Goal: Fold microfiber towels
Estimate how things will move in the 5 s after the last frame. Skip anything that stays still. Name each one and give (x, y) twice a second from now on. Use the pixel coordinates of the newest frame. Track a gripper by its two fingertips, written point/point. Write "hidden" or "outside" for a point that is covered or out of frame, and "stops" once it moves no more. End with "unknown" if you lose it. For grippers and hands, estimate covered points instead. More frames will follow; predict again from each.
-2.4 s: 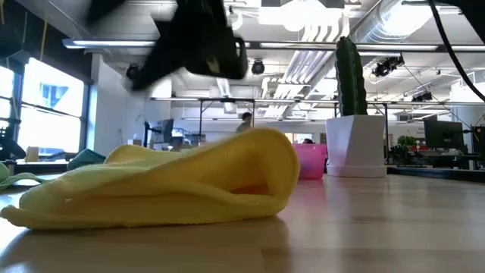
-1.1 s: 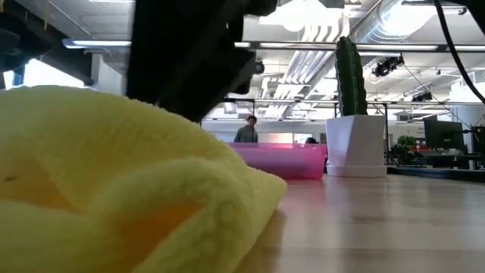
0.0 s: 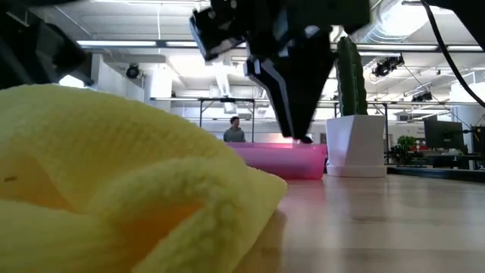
yellow microfiber towel: (114, 190) (114, 190) (140, 190) (170, 188) (193, 185) (212, 182) (212, 180) (212, 180) (218, 149) (199, 67) (208, 75)
robot's left gripper: (69, 121)/(52, 118) (70, 134)/(63, 127) (154, 187)/(157, 189) (230, 170)/(231, 174) (216, 130)/(217, 130) (163, 182)/(163, 182) (166, 192)/(166, 192) (161, 162)/(161, 162) (132, 81)/(132, 81) outside outside
robot's right gripper: (301, 138)/(291, 136) (277, 99)/(272, 95) (332, 108)/(328, 108) (297, 124)/(299, 136) (269, 131)/(280, 150) (249, 172)/(258, 187) (242, 179)/(248, 191) (243, 186)/(244, 186) (233, 125)/(233, 125) (209, 49)/(209, 49) (251, 65)/(251, 65)

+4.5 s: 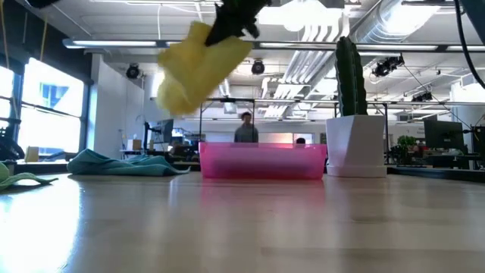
yellow microfiber towel: (199, 67) (208, 75) (218, 84) (227, 93) (233, 113) (239, 133) (248, 142) (258, 151) (264, 157) stops
robot's right gripper: (209, 49)/(209, 49) (251, 65)/(251, 65) (246, 69)/(246, 69) (229, 65)/(229, 65) (206, 67)/(206, 67) (254, 122)/(254, 122) (270, 143)/(270, 143) (271, 144)/(281, 140) (292, 140)/(300, 133) (294, 136)/(299, 127) (271, 118)/(278, 111)

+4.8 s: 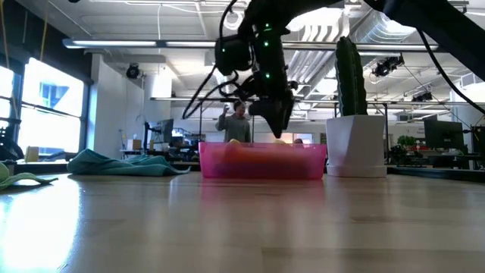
green microfiber towel: (8, 179) (8, 179) (8, 179) (8, 179) (22, 181) (36, 183) (42, 184) (42, 184) (42, 184) (66, 152) (122, 121)
robot's left gripper: outside outside (75, 10)/(75, 10) outside outside (137, 143)/(137, 143) (24, 142)/outside outside outside (80, 72)/(80, 72) outside
robot's right gripper: (279, 137)/(284, 129) (273, 100)/(279, 96) (282, 79)/(286, 73) (289, 88)/(296, 87) (282, 79)/(290, 85) (270, 52)/(278, 65) (271, 50)/(278, 65) (274, 54)/(281, 69) (275, 55)/(282, 70) (279, 11)/(288, 31) outside

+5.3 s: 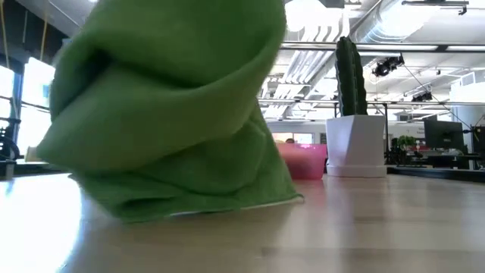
green microfiber towel: (174, 110) (193, 85) (208, 91) (218, 87) (212, 87) (212, 84) (217, 79) (234, 78) (250, 77) (258, 78) (259, 88)
robot's left gripper: outside outside outside outside outside outside outside (148, 8)/(148, 8) (184, 3)/(184, 3) (187, 4)/(187, 4) (158, 5)/(158, 5)
robot's right gripper: outside outside outside (269, 35)/(255, 61) (249, 52)/(247, 61) (283, 58)/(283, 59) (335, 36)/(335, 36) (341, 7)/(341, 7) (328, 5)/(328, 5) (326, 21)/(326, 21) (358, 27)/(358, 27)

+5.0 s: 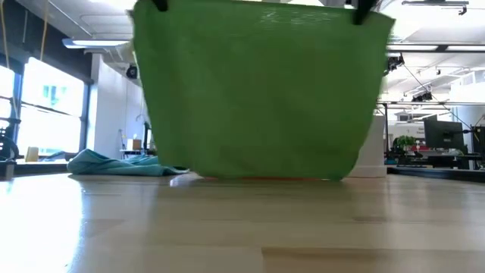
green microfiber towel: (259, 88) (245, 122) (239, 154) (235, 169) (231, 179) (230, 183) (230, 185) (230, 185) (227, 187) (239, 180) (252, 181)
robot's left gripper: (158, 5)/(158, 5) (49, 39)/(49, 39) (27, 104)/(27, 104) (117, 127)/(117, 127) (131, 152)/(131, 152) (136, 160)/(136, 160) (137, 149)/(130, 153) (118, 136)/(105, 139) (45, 175)/(26, 179) (49, 158)/(35, 164) (35, 147)/(20, 151)
robot's right gripper: (358, 27)/(358, 27) (440, 56)/(440, 56) (407, 131)/(407, 131) (342, 146)/(342, 146) (332, 163)/(332, 163) (334, 166)/(331, 166) (340, 152)/(332, 154) (364, 176)/(356, 175) (372, 202)/(365, 198) stops

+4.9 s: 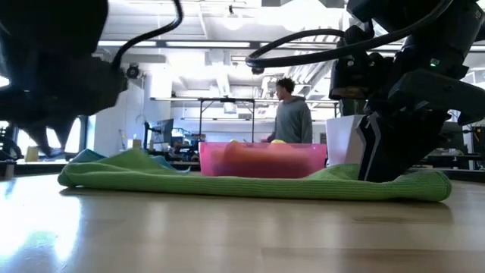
green microfiber towel: (252, 181) (252, 182) (262, 183) (262, 183) (262, 183) (260, 184) (257, 186) (256, 187) (250, 187) (240, 188) (230, 189)
robot's left gripper: (56, 143)/(44, 149) (96, 124)/(84, 128) (143, 63)/(138, 61) (160, 104)/(156, 101) (154, 160)/(151, 159) (134, 188)/(132, 187) (156, 153)/(150, 150) (126, 191)/(122, 193) (113, 196)/(108, 197) (106, 195)/(101, 196) (109, 193)/(104, 193)
robot's right gripper: (372, 203)/(365, 200) (372, 196)/(366, 194) (341, 141)/(340, 145) (337, 138)/(340, 143) (361, 149)/(365, 156) (417, 170)/(423, 172) (428, 173)/(435, 175) (411, 176)/(424, 179) (407, 189)/(423, 194) (385, 186)/(405, 195) (369, 196)/(380, 201)

